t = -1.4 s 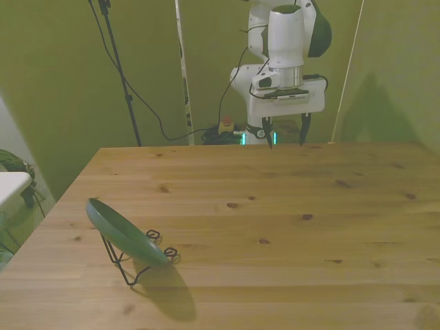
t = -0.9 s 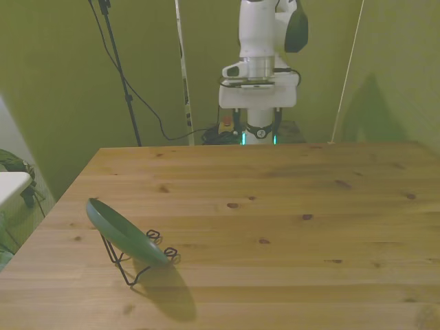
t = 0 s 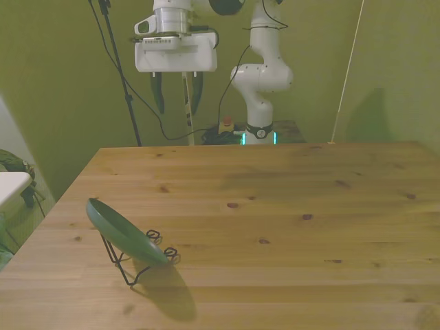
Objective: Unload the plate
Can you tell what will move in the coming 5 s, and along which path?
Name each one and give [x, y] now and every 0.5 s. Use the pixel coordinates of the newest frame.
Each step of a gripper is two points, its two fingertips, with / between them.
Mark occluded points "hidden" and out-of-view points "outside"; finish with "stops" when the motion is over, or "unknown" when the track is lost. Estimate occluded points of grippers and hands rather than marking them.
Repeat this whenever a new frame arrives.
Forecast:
green plate: [127, 232] [127, 232] [127, 232] [127, 232] [127, 232] [127, 232] [127, 232] [127, 232] [127, 232] [119, 238] [118, 231]
gripper: [162, 112]/[191, 113] [112, 136]/[140, 141] [84, 160]/[116, 168] [70, 181]/[102, 189] [76, 194]/[109, 202] [76, 200]/[109, 208] [77, 202]/[111, 210] [81, 205]/[109, 211] [88, 207]/[99, 209] [91, 207]/[91, 207] [86, 202]/[86, 202]

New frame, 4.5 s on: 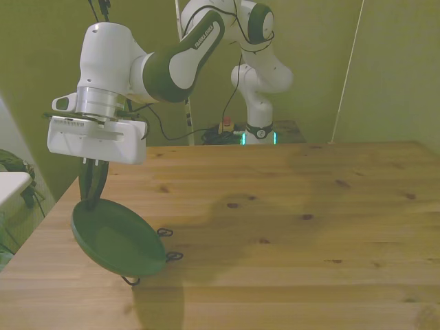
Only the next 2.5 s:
green plate: [119, 238] [118, 231] [168, 180] [288, 181] [265, 244] [263, 249]
gripper: [91, 207]/[91, 207] [86, 202]/[86, 202] [125, 157]/[126, 157] [238, 175]/[238, 175] [223, 235]/[223, 235] [222, 241]/[222, 241]

